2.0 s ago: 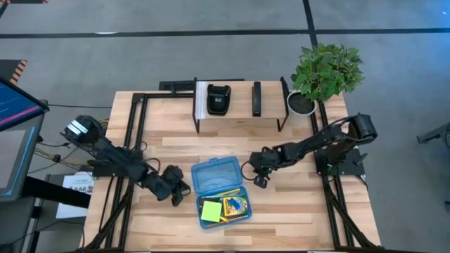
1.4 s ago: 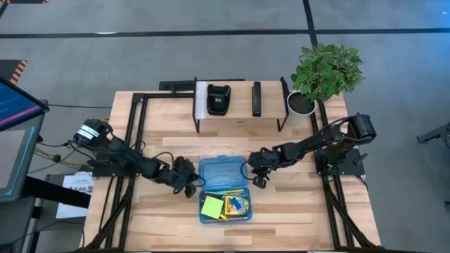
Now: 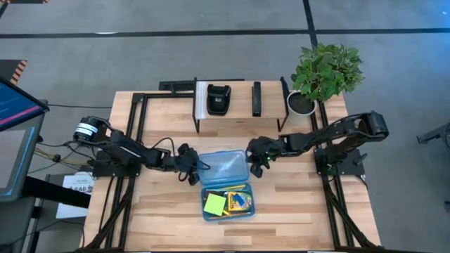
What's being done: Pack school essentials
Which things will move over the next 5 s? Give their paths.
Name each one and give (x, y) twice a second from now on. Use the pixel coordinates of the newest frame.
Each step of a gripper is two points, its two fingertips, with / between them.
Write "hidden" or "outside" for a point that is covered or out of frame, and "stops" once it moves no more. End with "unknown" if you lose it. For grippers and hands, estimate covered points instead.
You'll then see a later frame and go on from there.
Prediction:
blue translucent pencil box: (226, 186) (227, 193) (227, 199) (227, 201) (227, 201) (226, 200) (224, 197) (222, 194) (220, 191) stops
robot's left gripper: (204, 163)/(204, 163) (208, 164)/(208, 164) (207, 183)/(207, 183) (206, 192)/(206, 192) (215, 208)/(215, 209) (211, 214)/(211, 214) (212, 205)/(212, 205) (210, 197)/(210, 197) (206, 195)/(206, 195) (200, 195)/(200, 195) (200, 186)/(200, 186)
robot's right gripper: (245, 161)/(245, 161) (242, 164)/(242, 163) (240, 182)/(240, 182) (243, 190)/(243, 189) (237, 204)/(237, 203) (235, 211)/(235, 210) (232, 205)/(232, 204) (230, 203)/(230, 203) (228, 201)/(228, 200) (232, 190)/(232, 189) (240, 179)/(240, 178)

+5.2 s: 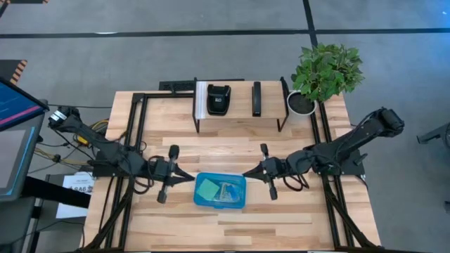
robot's left gripper: (196, 179)/(196, 179) (191, 172)/(191, 172) (186, 167)/(186, 167) (175, 159)/(175, 159) (180, 147)/(180, 147) (165, 141)/(165, 141) (166, 151)/(166, 151) (171, 158)/(171, 158) (173, 161)/(173, 161) (173, 163)/(173, 163) (174, 159)/(174, 159)
robot's right gripper: (243, 176)/(243, 175) (251, 170)/(251, 169) (260, 165)/(260, 164) (272, 151)/(272, 151) (279, 141)/(279, 140) (292, 137)/(292, 136) (289, 142)/(289, 141) (285, 146)/(285, 145) (285, 148)/(285, 148) (285, 147)/(285, 146) (283, 144)/(283, 143)

